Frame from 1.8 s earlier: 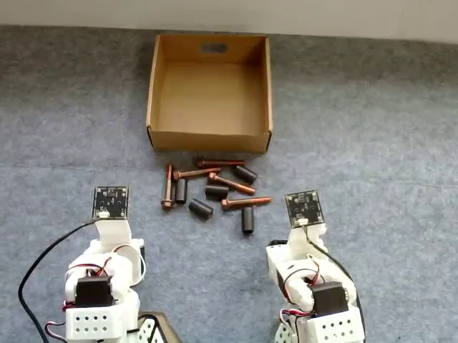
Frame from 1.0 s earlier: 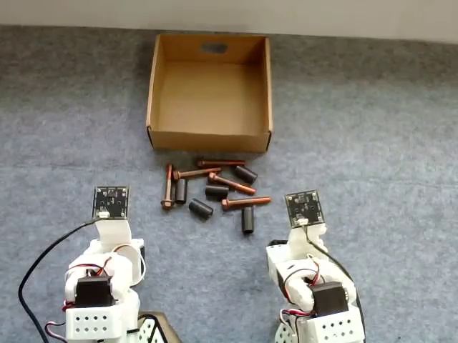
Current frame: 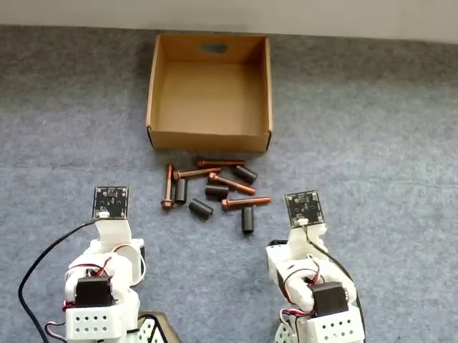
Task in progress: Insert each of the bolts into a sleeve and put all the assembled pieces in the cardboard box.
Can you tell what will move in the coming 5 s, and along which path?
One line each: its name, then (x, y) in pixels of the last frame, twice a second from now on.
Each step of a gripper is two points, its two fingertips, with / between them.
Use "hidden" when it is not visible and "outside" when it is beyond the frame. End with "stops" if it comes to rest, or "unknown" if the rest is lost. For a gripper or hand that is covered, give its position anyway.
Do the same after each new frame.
black sleeve: (248, 220) (248, 220) (248, 220) (248, 220) hidden hidden (248, 220) (248, 222) (267, 240) (280, 251) hidden
left gripper: (123, 247)/(130, 247) (123, 247)/(130, 247) (125, 247)/(133, 247) (128, 247)/(135, 247) (129, 247)/(136, 247) (130, 247)/(137, 247) (130, 247)/(137, 247) (130, 247)/(137, 247) (130, 247)/(137, 247) (130, 242)/(138, 243) (105, 205)/(124, 206)
right gripper: (287, 248)/(295, 247) (287, 248)/(295, 247) (281, 218)/(291, 216) (275, 188)/(288, 185) (255, 197)/(271, 191) (232, 215)/(252, 207) (238, 222)/(259, 216) (240, 226)/(258, 221) (259, 241)/(275, 236) (272, 251)/(288, 247) (279, 234)/(295, 231)

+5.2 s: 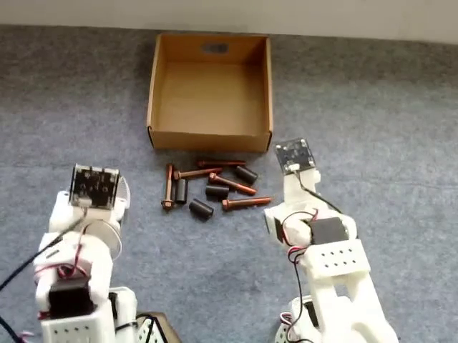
copper bolt: (168, 187) (168, 187) (157, 190) (147, 193) (140, 200) (149, 223) (152, 231) (152, 229) (152, 228) (152, 228) (151, 218)
left gripper: (89, 182)/(114, 183) (131, 171)/(157, 179) (131, 178)/(151, 187) (131, 186)/(144, 195) (133, 196)/(141, 206) (141, 218)/(149, 229) (133, 207)/(148, 222) (131, 221)/(153, 220) (128, 221)/(151, 212) (128, 233)/(156, 230) (127, 232)/(155, 229)

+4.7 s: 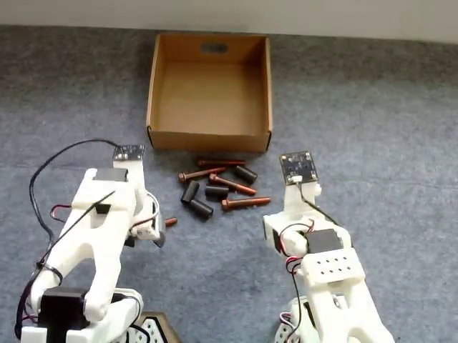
copper bolt: (152, 228) (151, 211) (151, 204) (151, 201) (151, 202) (149, 207) (147, 209) (143, 211) (144, 211) (151, 210) (152, 204)
left gripper: (130, 244)/(160, 245) (125, 223)/(151, 218) (128, 213)/(151, 201) (130, 204)/(153, 190) (130, 204)/(153, 191) (131, 211)/(156, 201) (134, 210)/(152, 203) (135, 206)/(148, 204) (139, 204)/(151, 205) (145, 204)/(157, 206) (147, 197)/(159, 199)

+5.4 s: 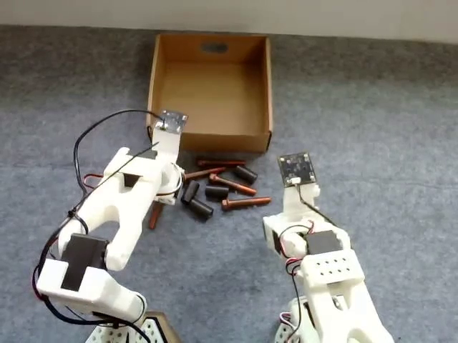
black sleeve: hidden (274, 202) (250, 177) (250, 175) (250, 176) hidden hidden hidden hidden (255, 175) hidden
copper bolt: (157, 207) (153, 195) (165, 127) (211, 125) (248, 131) (255, 137) (257, 144) (256, 155) (256, 166) (254, 164) (249, 145)
left gripper: (153, 199)/(165, 202) (152, 176)/(163, 179) (159, 118)/(173, 120) (204, 116)/(221, 119) (241, 123)/(258, 125) (249, 128)/(265, 130) (246, 130)/(263, 133) (233, 131)/(254, 135) (221, 132)/(245, 137) (204, 143)/(229, 148) (182, 167)/(201, 171)
right gripper: (282, 231)/(298, 229) (264, 194)/(281, 189) (239, 168)/(256, 164) (238, 167)/(256, 162) (241, 168)/(258, 163) (242, 168)/(259, 164) (243, 168)/(260, 164) (243, 167)/(261, 162) (244, 166)/(263, 161) (243, 158)/(262, 153) (240, 138)/(258, 134)

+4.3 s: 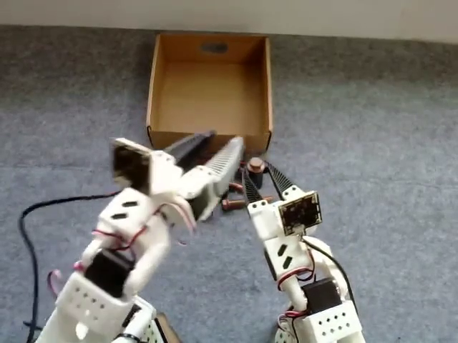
black sleeve: (255, 175) hidden hidden hidden hidden hidden hidden (220, 120) stops
copper bolt: (255, 172) (251, 153) (247, 134) (243, 114) hidden hidden hidden (219, 119) stops
left gripper: (213, 133)/(240, 139) (191, 157)/(212, 162) (168, 181)/(185, 184) (146, 205)/(157, 207) (147, 205)/(159, 207) (148, 205)/(160, 207) (148, 205)/(160, 207) (148, 205)/(160, 207) (148, 205)/(160, 207) (148, 205)/(160, 207) (126, 197)/(137, 198)
right gripper: (244, 166)/(263, 160) (241, 146)/(259, 141) (238, 127)/(255, 122) (235, 107)/(251, 104) (239, 112)/(256, 109) (244, 114)/(262, 111) (258, 101)/(277, 99) (273, 89)/(292, 87) (291, 79)/(311, 79) (252, 148)/(271, 142) (218, 191)/(235, 180)

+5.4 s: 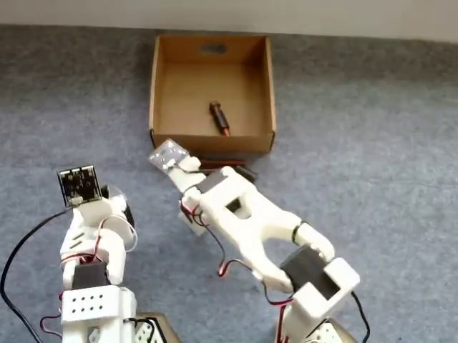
black sleeve: hidden hidden hidden hidden (276, 177) (284, 184) (313, 186) (331, 184) stops
copper bolt: hidden hidden hidden hidden (246, 212) (246, 212) (246, 212) (250, 207) (236, 218) (223, 225) (210, 223)
left gripper: (103, 188)/(115, 189) (103, 188)/(116, 189) (104, 188)/(116, 189) (104, 188)/(116, 189) (112, 181)/(124, 182) (141, 182)/(158, 185) (194, 198)/(216, 201) (222, 211)/(245, 210) (220, 212)/(238, 212) (218, 212)/(231, 214) (212, 209)/(223, 216)
right gripper: (194, 217)/(210, 203) (214, 229)/(228, 217) (233, 241)/(246, 232) (232, 242)/(243, 232) (257, 203)/(271, 197) (277, 191)/(292, 188) (305, 191)/(321, 191) (323, 188)/(339, 190) stops

